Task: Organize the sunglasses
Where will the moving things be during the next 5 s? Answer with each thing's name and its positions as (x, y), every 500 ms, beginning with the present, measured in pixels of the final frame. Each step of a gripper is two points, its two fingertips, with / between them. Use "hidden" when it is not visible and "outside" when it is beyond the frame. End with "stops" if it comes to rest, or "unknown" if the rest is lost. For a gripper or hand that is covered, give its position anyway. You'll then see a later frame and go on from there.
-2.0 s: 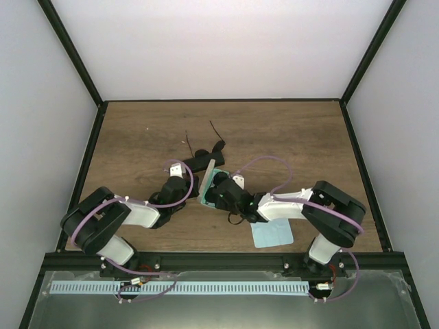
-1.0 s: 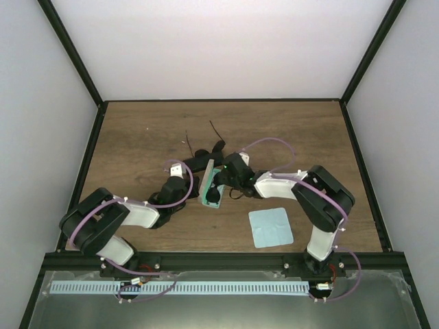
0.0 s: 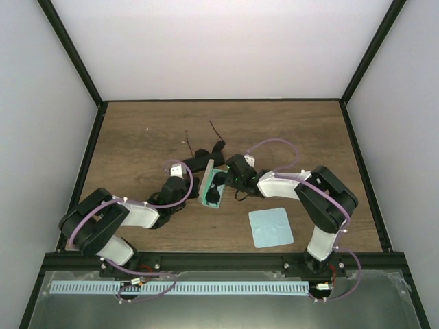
left gripper: (198, 178)/(198, 194) (198, 178)/(198, 194) (198, 178)/(198, 194) (197, 178)/(197, 194) (197, 178)/(197, 194) (199, 173)/(200, 189) (202, 170)/(203, 185) (204, 169)/(205, 184) (207, 169)/(207, 183) (213, 172)/(213, 188) (205, 172)/(207, 188)
right gripper: (223, 183)/(225, 176) (217, 182)/(219, 176) (218, 182)/(220, 175) (215, 181)/(217, 175) (223, 179)/(225, 172) (224, 182)/(227, 174) (221, 185)/(225, 176) (222, 190)/(226, 179) (223, 193)/(228, 181) (223, 193)/(228, 181) (221, 189)/(225, 177)

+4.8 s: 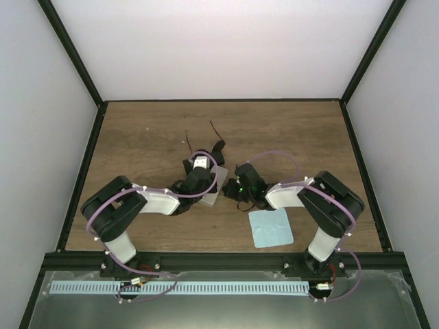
grey glasses case with teal lining: (214, 186) (211, 186) (206, 187) (202, 189) (195, 190) (176, 185) stops
black glasses case: (204, 162) (204, 162) (203, 162) (203, 161) (202, 161) (201, 158) (201, 159) (201, 159) (205, 164) (213, 182) (217, 197)
left gripper: (215, 175)/(215, 191) (185, 168)/(191, 182) (180, 170)/(186, 185) (176, 172)/(181, 187) (173, 174)/(177, 190) (174, 175)/(178, 191) (175, 174)/(180, 191) (175, 175)/(180, 192) (176, 176)/(180, 192) (184, 179)/(187, 194) (190, 183)/(192, 199)
right gripper: (223, 193)/(228, 181) (217, 182)/(220, 169) (209, 185)/(212, 172) (202, 188)/(203, 176) (192, 190)/(194, 177) (181, 184)/(182, 171) (190, 177)/(189, 163) (193, 168)/(193, 154) (198, 167)/(197, 151) (205, 185)/(205, 169) (212, 196)/(213, 180)

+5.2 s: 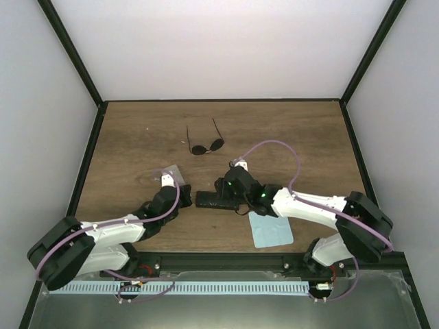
left gripper: (189, 185)/(191, 202) (191, 199)/(190, 216) (194, 209)/(192, 226) (201, 208)/(200, 224) (199, 199)/(198, 216) (196, 195)/(195, 209) (199, 196)/(197, 203) (200, 197)/(199, 201) stops
right gripper: (216, 197)/(217, 181) (227, 193)/(228, 178) (231, 194)/(233, 179) (232, 202)/(233, 187) (230, 208)/(231, 193) (226, 209)/(227, 194) (223, 210)/(223, 195) (219, 212)/(218, 196) (215, 216)/(212, 199) (212, 219)/(209, 202) (213, 219)/(209, 202)

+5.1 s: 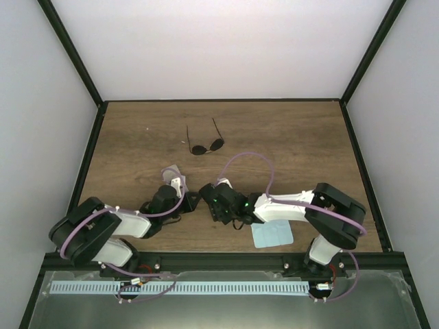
left gripper: (201, 194)/(200, 198) (202, 194)/(201, 198) (203, 193)/(202, 197) (204, 192)/(203, 196) (204, 193)/(203, 197) (204, 193)/(203, 197) (205, 193)/(204, 197) (206, 192)/(205, 196) (208, 191)/(207, 195) (209, 190)/(209, 194) (211, 189)/(211, 193)
right gripper: (213, 219)/(209, 202) (214, 219)/(210, 202) (215, 219)/(212, 202) (216, 219)/(213, 202) (217, 219)/(213, 203) (218, 219)/(214, 203) (219, 220)/(215, 204) (209, 218)/(207, 204) (202, 218)/(202, 204) (196, 217)/(200, 203) (199, 211)/(202, 197)

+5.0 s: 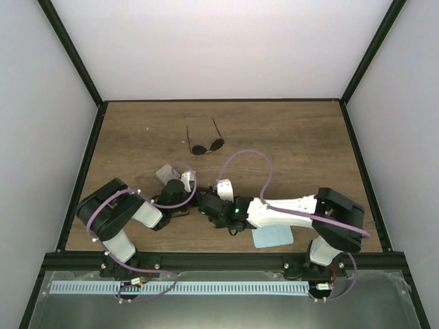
left gripper: (211, 189)/(211, 193) (211, 189)/(210, 193) (211, 189)/(210, 193) (211, 190)/(210, 194) (211, 190)/(210, 194) (207, 174)/(207, 177) (210, 179)/(210, 181) (215, 182)/(214, 186) (213, 183)/(212, 186) stops
right gripper: (200, 211)/(202, 197) (187, 210)/(191, 197) (185, 212)/(188, 199) (184, 213)/(187, 200) (187, 214)/(191, 201) (204, 218)/(208, 205) (211, 194)/(215, 181) (204, 185)/(208, 172) stops

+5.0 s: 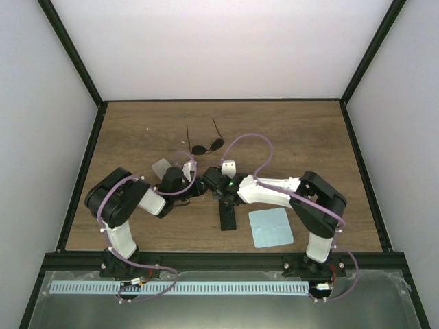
left gripper: (211, 183)/(211, 186) (211, 183)/(211, 186) (211, 183)/(211, 186) (214, 186)/(213, 189) (217, 190)/(217, 193) (217, 190)/(217, 193) (219, 189)/(218, 192) stops
right gripper: (204, 185)/(208, 173) (204, 186)/(209, 173) (205, 186)/(209, 173) (207, 186)/(211, 174) (208, 186)/(212, 174) (208, 186)/(213, 174) (213, 186)/(216, 175) (221, 189)/(222, 177) (225, 191)/(227, 182) (229, 188)/(230, 181) (229, 186)/(231, 180)

